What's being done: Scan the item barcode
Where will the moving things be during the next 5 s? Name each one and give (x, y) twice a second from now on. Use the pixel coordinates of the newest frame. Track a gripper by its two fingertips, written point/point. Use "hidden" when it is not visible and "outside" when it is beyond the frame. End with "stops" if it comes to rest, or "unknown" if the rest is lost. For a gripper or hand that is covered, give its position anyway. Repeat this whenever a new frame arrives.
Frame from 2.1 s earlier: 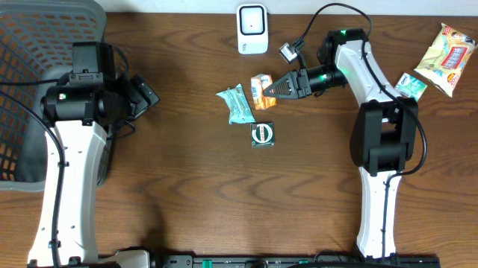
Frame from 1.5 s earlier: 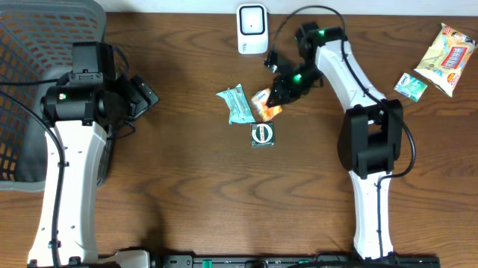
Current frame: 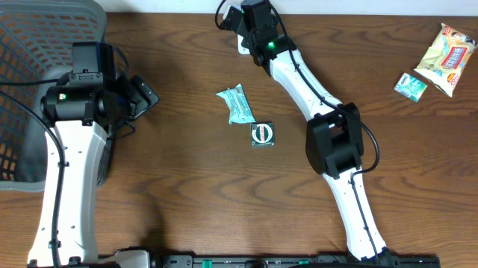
small orange packet: hidden hidden (409, 65) hidden hidden (414, 37) stops
light teal pouch: (237, 105) (237, 105) (237, 105) (237, 105) (237, 105) (237, 105) hidden hidden hidden hidden (291, 92)
robot's right gripper: (258, 20)/(258, 20) (312, 1)/(312, 1) (405, 55)/(444, 57) (349, 53)/(376, 62) (277, 80)/(298, 79) (228, 104)/(249, 97) (217, 116)/(240, 104) (234, 112)/(250, 105) (230, 108)/(244, 100) (245, 106)/(248, 105) (287, 91)/(289, 92)

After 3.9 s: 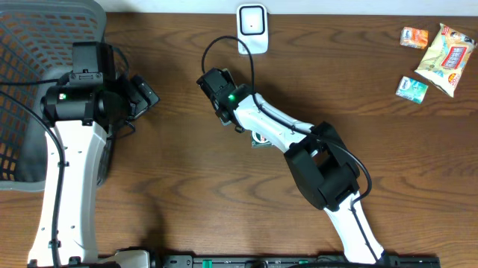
light teal pouch: hidden hidden (291, 92) (300, 103) (304, 109) (304, 109) (304, 110) (305, 111) (308, 116) stops
robot's right gripper: (230, 109)/(246, 100) (242, 108)/(244, 107) (282, 89)/(284, 89) (313, 105)/(321, 114) (334, 110)/(346, 120) (313, 111)/(324, 116) (312, 89)/(312, 89) (309, 106)/(309, 106) (315, 114)/(316, 114) (305, 101)/(308, 100) (304, 111)/(304, 111)

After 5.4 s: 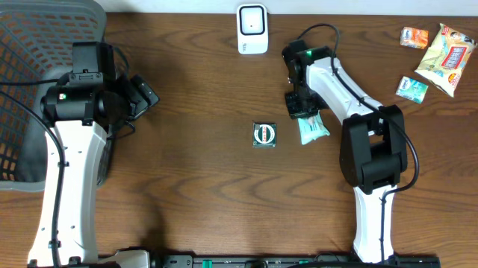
light teal pouch: (311, 124) (311, 124) (312, 125) (312, 126) (310, 127) (308, 128) (308, 128) (309, 129) (312, 131) (288, 113) (306, 122)
robot's right gripper: (306, 117)/(306, 117) (310, 104)/(316, 103) (309, 119)/(314, 118) (323, 97)/(323, 97) (316, 123)/(316, 123) (323, 116)/(323, 116) (297, 120)/(310, 118) (300, 135)/(318, 129) (314, 131)/(314, 131) (281, 113)/(282, 113) (300, 127)/(305, 130)

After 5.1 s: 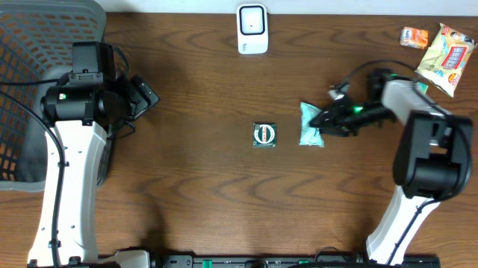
light teal pouch: (311, 125) (315, 128) (317, 128) (315, 130) (324, 124) (328, 123) (310, 135) (289, 141) (290, 138) (295, 138) (298, 137)
robot's right gripper: (312, 124)/(318, 129) (325, 118)/(334, 123) (321, 118)/(346, 130) (320, 128)/(320, 128) (318, 119)/(318, 119) (344, 110)/(344, 110) (316, 126)/(317, 126) (279, 129)/(283, 128) (287, 122)/(287, 122) (275, 130)/(292, 123) (285, 137)/(300, 130)

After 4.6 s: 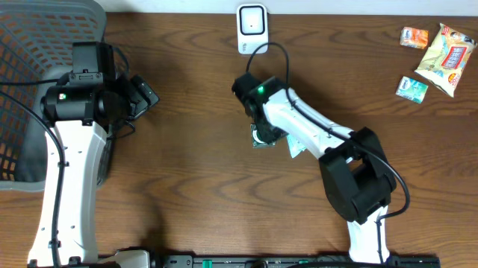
light teal pouch: (296, 138) (299, 137) (296, 133) (293, 131) (302, 132) (307, 134) (306, 135) (291, 117) (273, 94) (265, 82) (265, 81)
robot's right gripper: (279, 134)/(295, 126) (290, 135)/(302, 129) (288, 131)/(288, 131) (283, 112)/(283, 112) (307, 128)/(314, 132) (313, 124)/(328, 132) (309, 141)/(309, 141) (302, 107)/(302, 107) (276, 99)/(276, 99) (274, 87)/(274, 87) (274, 86)/(274, 86)

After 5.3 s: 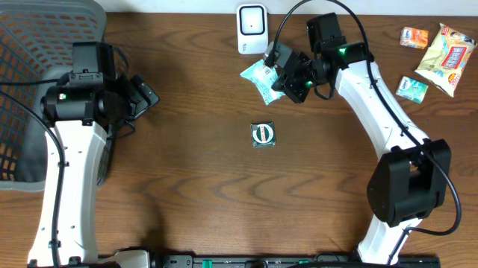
light teal pouch: (264, 80) (282, 74) hidden hidden (311, 117) hidden hidden hidden hidden hidden hidden
robot's right gripper: (275, 85)/(275, 85) (316, 77)/(316, 77) (338, 94)/(338, 94) (330, 106)/(331, 106) (316, 111)/(316, 111) (303, 121)/(306, 118) (286, 125)/(286, 125) (288, 123)/(288, 122) (272, 130)/(278, 123) (285, 132)/(295, 121) (287, 125)/(296, 117)

